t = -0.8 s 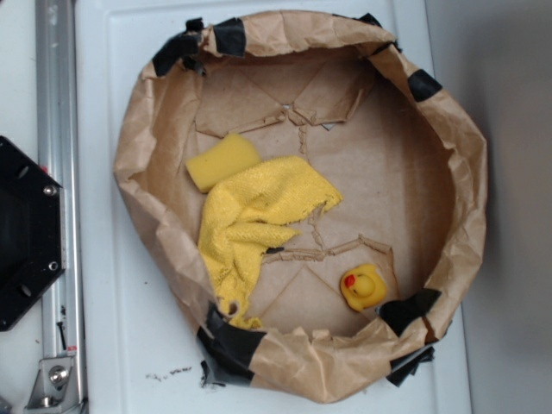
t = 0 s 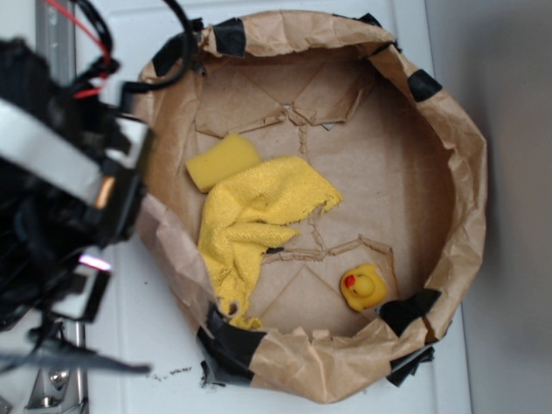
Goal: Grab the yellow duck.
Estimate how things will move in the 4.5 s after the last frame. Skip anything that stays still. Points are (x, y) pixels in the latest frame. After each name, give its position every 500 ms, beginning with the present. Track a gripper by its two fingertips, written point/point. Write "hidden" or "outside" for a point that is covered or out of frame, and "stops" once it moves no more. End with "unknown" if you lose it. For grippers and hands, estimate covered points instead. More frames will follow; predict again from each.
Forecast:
robot's right gripper: (132, 150)/(101, 255) (301, 130)/(265, 211) (329, 167)/(311, 239) (350, 194)/(341, 267) (377, 196)/(368, 272) (391, 229)/(382, 303) (348, 260)/(329, 332) (325, 277)/(298, 348) (372, 275)/(341, 342) (375, 281)/(353, 332)

